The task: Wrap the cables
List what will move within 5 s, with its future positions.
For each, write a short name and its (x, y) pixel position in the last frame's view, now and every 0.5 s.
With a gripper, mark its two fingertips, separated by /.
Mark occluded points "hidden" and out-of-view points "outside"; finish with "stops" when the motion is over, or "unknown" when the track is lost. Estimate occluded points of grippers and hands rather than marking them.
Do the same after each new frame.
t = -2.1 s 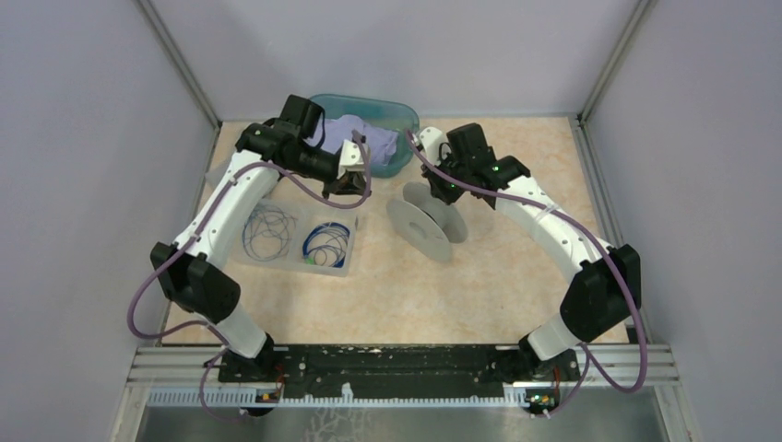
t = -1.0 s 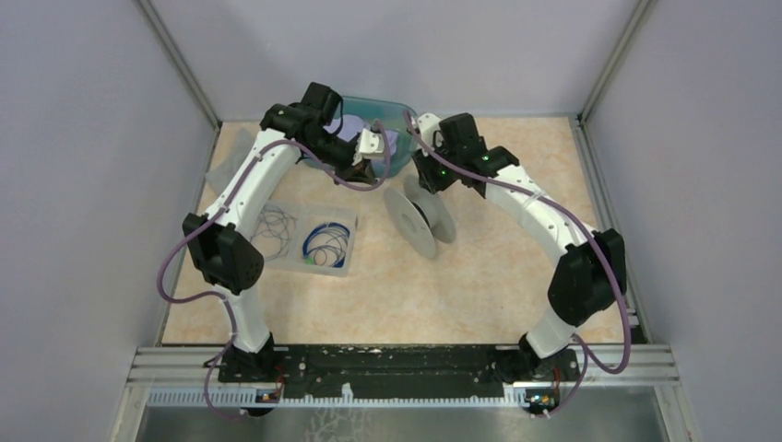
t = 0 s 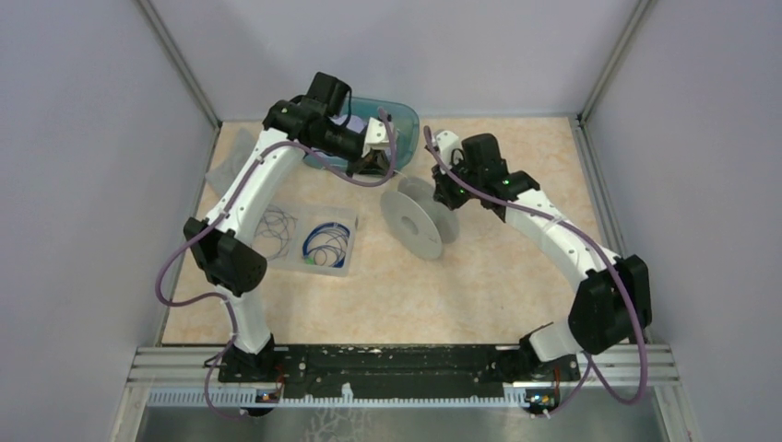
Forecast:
grey cable spool: (419, 217) (401, 189) (396, 187) (397, 190) (400, 198) (400, 204) (400, 207) (404, 209) stops
thin white cable: (391, 175) (370, 169) (371, 169) (374, 172) (377, 175) (379, 177) (381, 176) (382, 173) (385, 177) stops
robot's left gripper: (393, 174)/(393, 174) (371, 160)/(371, 160) (374, 159)/(374, 159) (381, 170)/(381, 170) (383, 176)/(383, 176) (386, 176)/(386, 176) (386, 175)/(386, 175) (385, 162)/(385, 162) (392, 169)/(392, 169) stops
robot's right gripper: (435, 197)/(436, 196) (412, 168)/(413, 168) (402, 168)/(406, 165) (410, 178)/(426, 168) (413, 180)/(415, 179) (410, 182)/(414, 180) (410, 193)/(416, 189) (407, 189)/(414, 184) (402, 187)/(410, 183) stops

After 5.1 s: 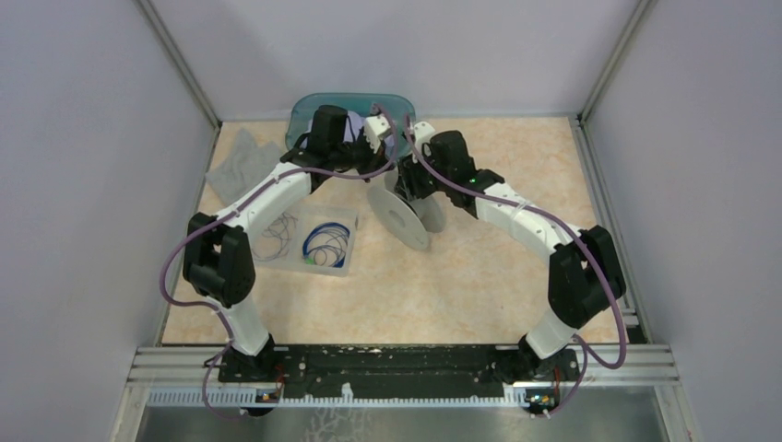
grey cable spool: (406, 211) (406, 211) (407, 211) (407, 211) (407, 211) (407, 211) (407, 212) (413, 216) (420, 225) (425, 224) (438, 215)
thin white cable: (384, 179) (384, 181) (382, 183) (381, 184) (380, 184) (380, 184) (378, 185) (373, 188) (371, 190) (367, 185) (343, 160)
robot's left gripper: (395, 167)/(395, 167) (399, 173)/(399, 173) (400, 179)/(400, 179) (397, 180)/(397, 180) (395, 179)/(395, 179) (395, 181)/(395, 181) (392, 181)/(392, 181) (392, 183)/(392, 183) (392, 183)/(392, 183) (389, 179)/(389, 179) (360, 136)/(360, 136)
robot's right gripper: (395, 189)/(408, 181) (401, 185)/(413, 178) (405, 183)/(414, 178) (403, 187)/(412, 181) (400, 187)/(409, 182) (408, 186)/(411, 184) (410, 185)/(412, 184) (404, 184)/(415, 177) (407, 183)/(409, 182) (421, 189)/(422, 189) (436, 171)/(437, 170)

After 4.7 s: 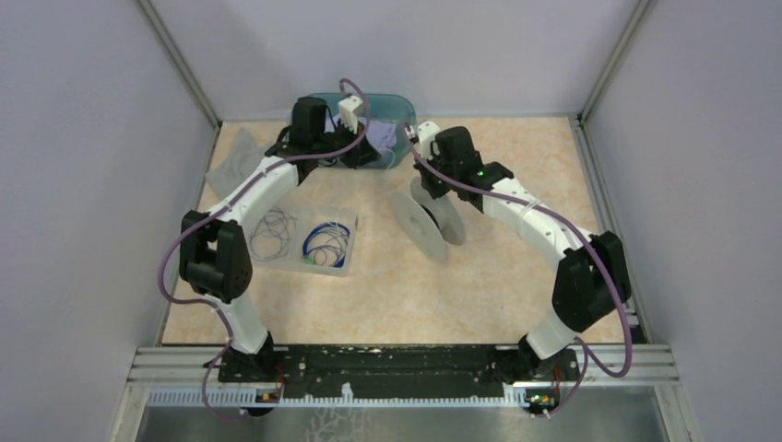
grey cable spool: (429, 219) (447, 213) stops
thin white cable: (360, 172) (328, 149) (366, 157) (378, 172) (389, 176) (403, 177) (411, 184) stops
robot's left gripper: (380, 156)/(380, 156) (359, 120)/(359, 120) (395, 142)/(395, 142) (419, 173)/(419, 173) (423, 166)/(423, 166) (434, 168)/(434, 168) (436, 183)/(436, 183) (432, 182)/(432, 182) (421, 183)/(421, 183) (421, 181)/(421, 181) (428, 181)/(428, 181)
robot's right gripper: (424, 184)/(425, 183) (452, 177)/(453, 176) (458, 174)/(459, 174) (456, 175)/(459, 174) (450, 182)/(471, 173) (470, 204)/(472, 203) (469, 200)/(469, 199) stops

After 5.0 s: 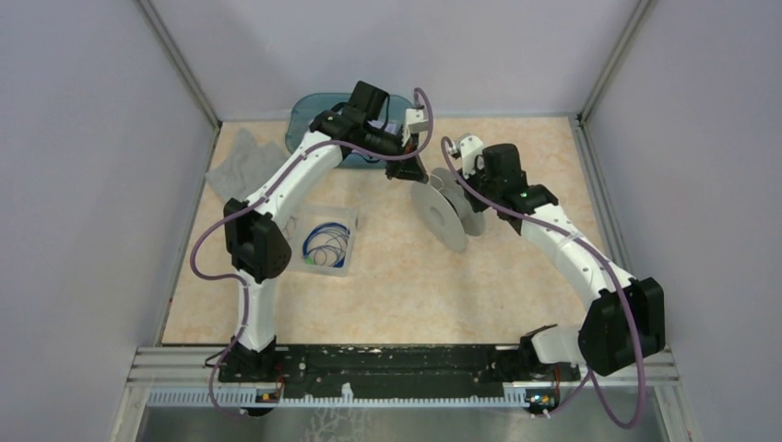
robot's left gripper: (429, 180)/(429, 180) (433, 176)/(433, 176) (434, 174)/(434, 174) (436, 175)/(436, 175) (438, 181)/(438, 181) (439, 177)/(439, 177) (437, 178)/(437, 178) (439, 173)/(439, 173) (443, 177)/(443, 177) (446, 182)/(446, 182) (447, 183)/(447, 183)
robot's right gripper: (467, 195)/(469, 193) (465, 196)/(468, 194) (459, 192)/(471, 185) (452, 200)/(465, 192) (454, 190)/(459, 187) (459, 188)/(460, 187) (458, 191)/(462, 189) (453, 191)/(461, 187) (448, 194)/(460, 189) (447, 190)/(459, 186) (458, 188)/(459, 187)

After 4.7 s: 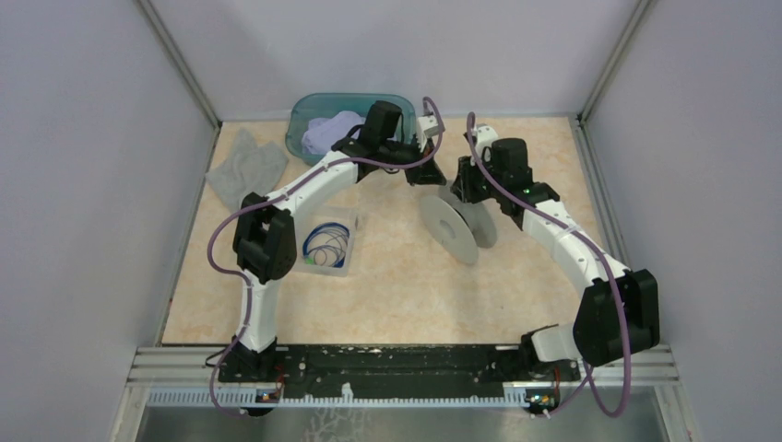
grey cable spool: (457, 222) (450, 222) (452, 222) (452, 223) (454, 225) (459, 225) (463, 226) (472, 198) (481, 167) (484, 155) (481, 148)
thin white cable: (423, 187) (424, 188) (424, 189) (424, 192) (423, 192) (422, 192) (422, 192) (406, 188) (397, 175) (405, 170) (427, 196)
robot's left gripper: (447, 182)/(447, 182) (447, 183)/(447, 183) (447, 183)/(447, 183) (439, 190)/(439, 190) (437, 191)/(437, 191) (437, 196)/(437, 196) (439, 185)/(440, 191) (401, 139)/(410, 163) (391, 178)/(400, 198) (398, 205)/(398, 205) (420, 226)/(420, 226)
robot's right gripper: (452, 188)/(458, 186) (459, 187)/(460, 186) (459, 186)/(460, 185) (454, 189)/(457, 187) (453, 195)/(458, 191) (457, 193)/(458, 192) (460, 195)/(461, 194) (470, 159)/(471, 158) (484, 130)/(485, 129) (492, 117)/(493, 116) (490, 106)/(492, 106)

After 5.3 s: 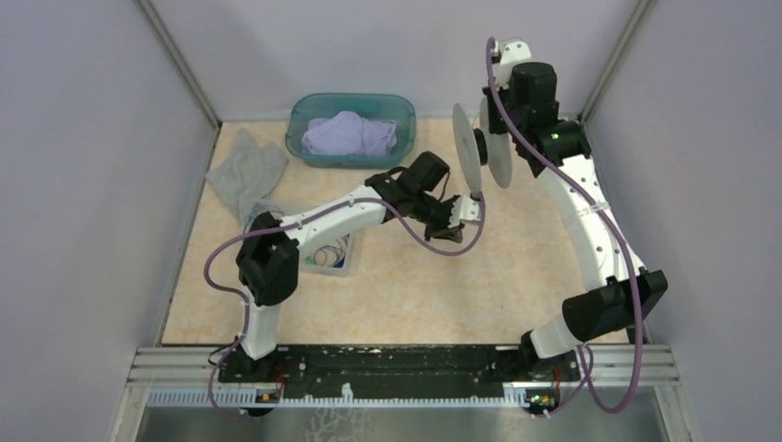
grey cable spool: (481, 147) (483, 167) (476, 182) (467, 192) (467, 167) (470, 139) (473, 133) (486, 126) (491, 147) (490, 175) (479, 185)
thin white cable: (459, 217) (459, 212) (445, 180) (430, 168) (421, 178) (424, 182) (440, 191) (451, 204) (462, 231) (466, 207) (453, 178)
robot's left gripper: (461, 240)/(461, 240) (465, 239)/(465, 239) (437, 153)/(437, 153) (429, 148)/(429, 148) (414, 173)/(417, 178) (416, 184)/(422, 196) (437, 190)/(440, 200) (442, 218)/(442, 218) (468, 247)/(468, 247) (477, 196)/(477, 196) (452, 156)/(452, 156)
robot's right gripper: (493, 109)/(494, 109) (494, 126)/(495, 125) (487, 147)/(488, 147) (468, 160)/(468, 159) (473, 130)/(474, 130) (484, 93)/(485, 93) (484, 94)/(485, 94) (503, 87)/(504, 87) (506, 114)/(508, 114) (501, 143)/(502, 143) (483, 151)/(484, 150)

